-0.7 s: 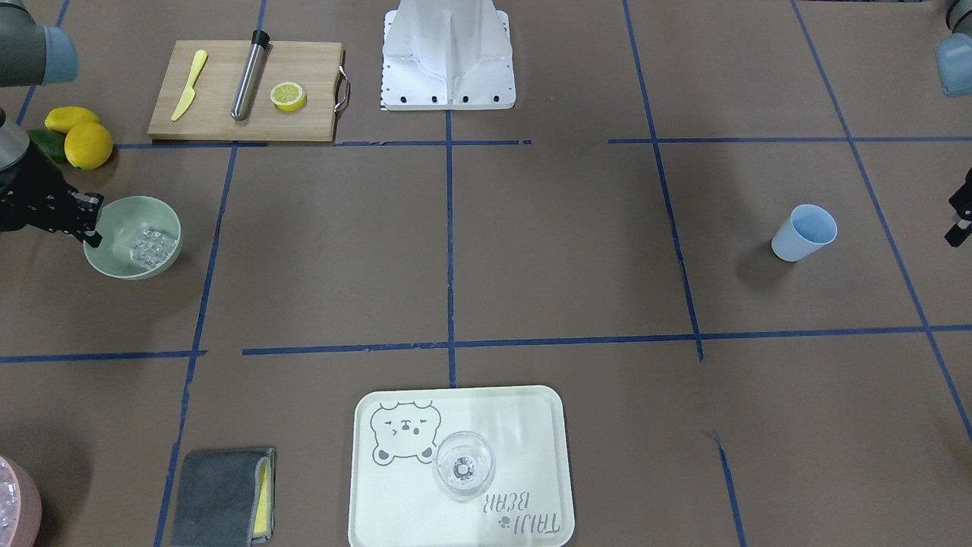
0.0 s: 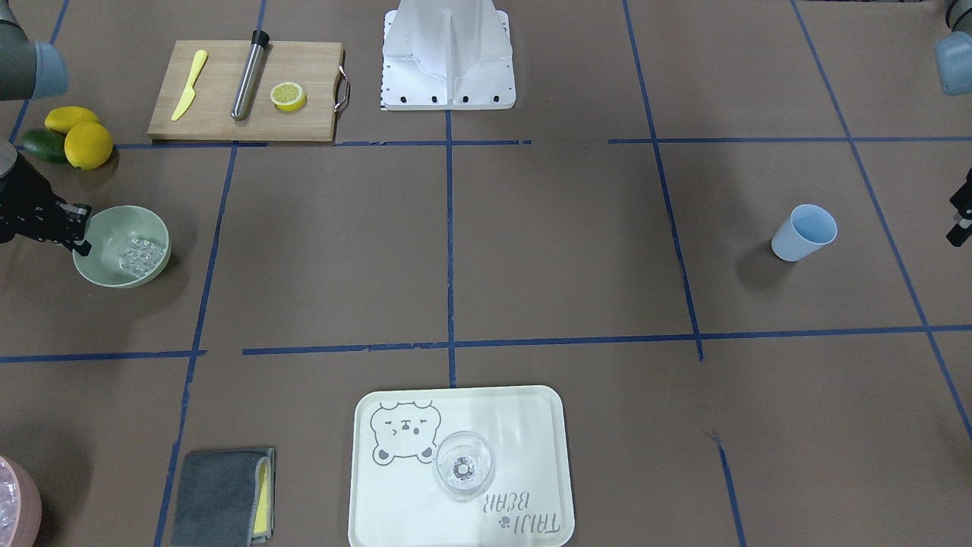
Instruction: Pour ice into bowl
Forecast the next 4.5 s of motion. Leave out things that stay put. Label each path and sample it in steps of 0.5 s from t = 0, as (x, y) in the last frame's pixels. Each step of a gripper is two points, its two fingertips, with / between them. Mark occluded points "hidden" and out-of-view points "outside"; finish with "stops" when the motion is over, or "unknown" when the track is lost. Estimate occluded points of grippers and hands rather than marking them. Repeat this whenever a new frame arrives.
robot's left gripper: outside/(955, 243) outside/(955, 243) outside/(955, 238) outside/(953, 214) outside/(953, 197) outside/(951, 196) outside/(957, 207) outside/(965, 209) stops
robot's right gripper: (86, 252)/(84, 252) (94, 250)/(68, 251) outside outside outside outside outside outside stops

